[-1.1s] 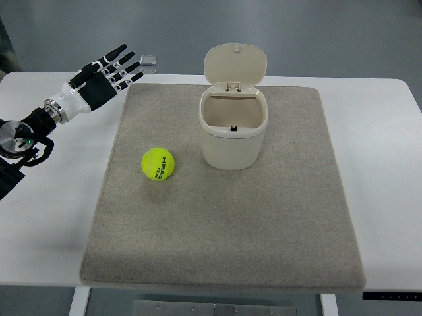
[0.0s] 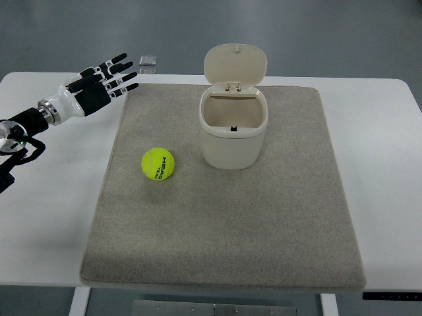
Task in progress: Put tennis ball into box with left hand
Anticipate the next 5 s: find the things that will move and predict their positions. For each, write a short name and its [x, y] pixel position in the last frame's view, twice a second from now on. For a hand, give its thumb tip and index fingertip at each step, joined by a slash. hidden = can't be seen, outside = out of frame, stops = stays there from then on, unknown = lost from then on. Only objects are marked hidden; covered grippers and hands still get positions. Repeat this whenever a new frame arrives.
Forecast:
yellow tennis ball: [158, 164] [158, 164] [158, 164] [158, 164] [157, 165] [156, 166] [152, 158] [155, 115] [200, 91] [232, 101] [236, 118]
black and white robot hand: [101, 78]/[126, 55] [132, 97]/[134, 69] [133, 147]/[156, 97] [137, 172]/[175, 130] [140, 178]/[180, 145] [142, 179]/[176, 154] [141, 172]/[171, 151] [143, 131]/[176, 107] [186, 106]/[223, 84] [215, 111]/[255, 92] [212, 113]/[260, 89]

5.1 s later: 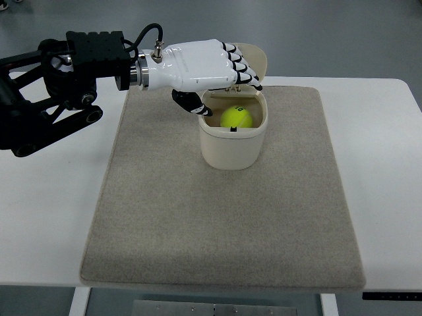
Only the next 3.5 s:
yellow tennis ball: [237, 121] [244, 124] stops
black and white robot hand: [212, 114]/[261, 89] [188, 114]/[237, 74] [173, 115]/[197, 58] [177, 104]/[176, 55] [156, 72]/[157, 40] [135, 59]/[139, 42] [130, 56]/[135, 42] [129, 58]/[134, 44]

